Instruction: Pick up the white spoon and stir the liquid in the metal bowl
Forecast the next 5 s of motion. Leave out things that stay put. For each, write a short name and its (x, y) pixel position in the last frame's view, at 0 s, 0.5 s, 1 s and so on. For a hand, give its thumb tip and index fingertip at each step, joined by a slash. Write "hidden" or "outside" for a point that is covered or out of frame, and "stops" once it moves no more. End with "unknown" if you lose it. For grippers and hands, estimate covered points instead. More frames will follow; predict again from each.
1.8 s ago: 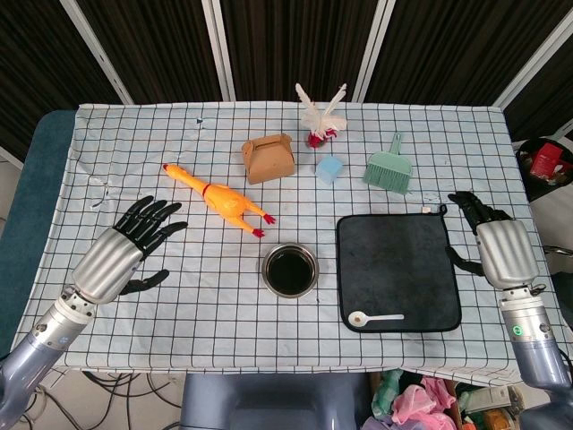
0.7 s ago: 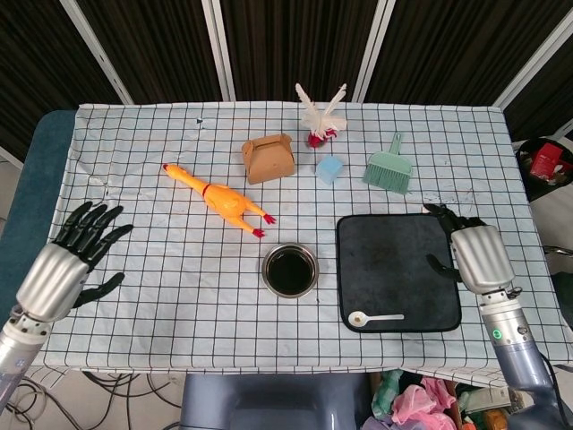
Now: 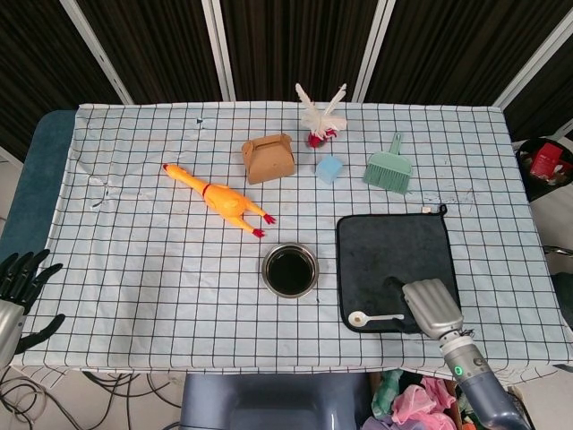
white plastic spoon: (375, 318) (375, 318) (375, 318) (375, 318) (375, 318) (375, 318) (375, 318) (375, 319) (379, 307) (371, 266) (340, 230)
left robot hand: (64, 316)/(63, 265) (61, 314)/(59, 262) (60, 312)/(57, 260) (60, 310)/(58, 259) (60, 310)/(57, 259) (60, 310)/(57, 259) (60, 310)/(57, 259) (60, 310)/(57, 259) (59, 310)/(56, 259) (58, 310)/(55, 258) (56, 309)/(52, 257)
right robot hand: (393, 319)/(387, 281) (387, 322)/(385, 296) (386, 323)/(387, 305) (390, 322)/(393, 307) (391, 322)/(395, 310) (393, 322)/(396, 313) (394, 322)/(397, 314) (395, 321)/(397, 314) (398, 308)/(399, 298) (389, 266)/(386, 252) (354, 230)/(348, 214)

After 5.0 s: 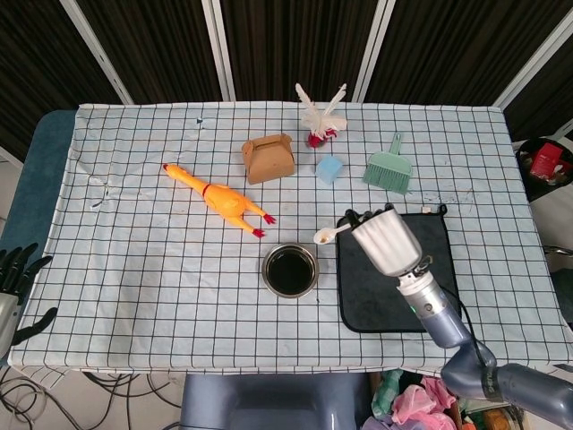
white plastic spoon: (340, 230) (314, 254) (302, 262) (298, 264) (292, 268) (292, 262) (302, 257) (308, 264) (304, 272) (293, 271) (294, 261)
right robot hand: (354, 230)/(348, 214) (322, 255)/(316, 240) (307, 263)/(300, 251) (302, 266)/(295, 255) (296, 270)/(288, 260) (295, 264)/(288, 254) (305, 258)/(298, 249) (312, 266)/(304, 256) (306, 274)/(299, 265) (295, 272)/(288, 263) (297, 263)/(290, 253)

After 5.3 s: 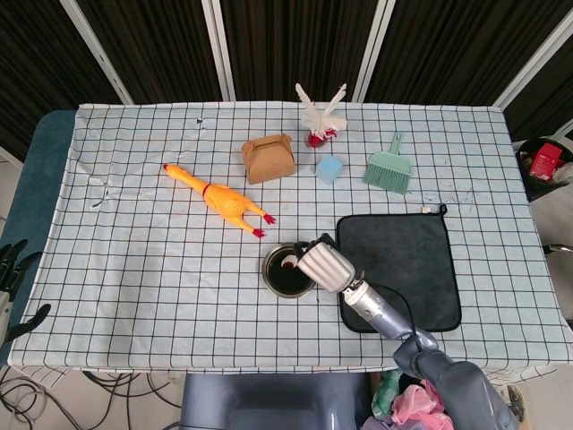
white plastic spoon: (299, 255) (310, 261) (300, 279) (288, 268) (294, 255) (304, 256) (312, 262) (309, 278) (293, 275) (293, 263) (299, 264)
right robot hand: (303, 256)/(295, 246) (313, 262)/(305, 253) (304, 282)/(295, 273) (290, 272)/(282, 264) (298, 258)/(290, 250) (308, 258)/(300, 250) (316, 264)/(309, 255) (312, 280)/(304, 272) (297, 278)/(289, 269) (296, 264)/(288, 254) (301, 264)/(292, 251)

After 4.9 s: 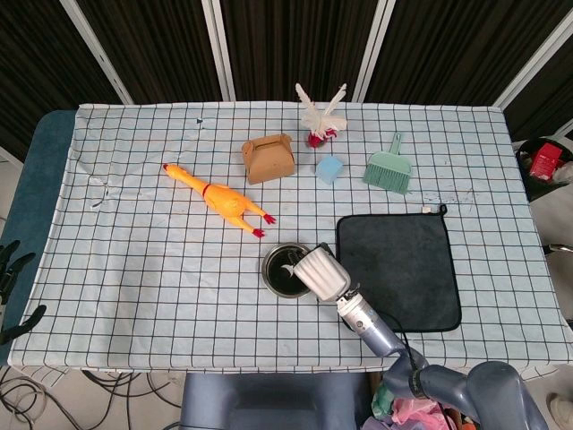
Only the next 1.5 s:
right robot hand: (300, 264)/(291, 254) (307, 263)/(294, 239) (369, 267)/(362, 225) (423, 288)/(424, 240)

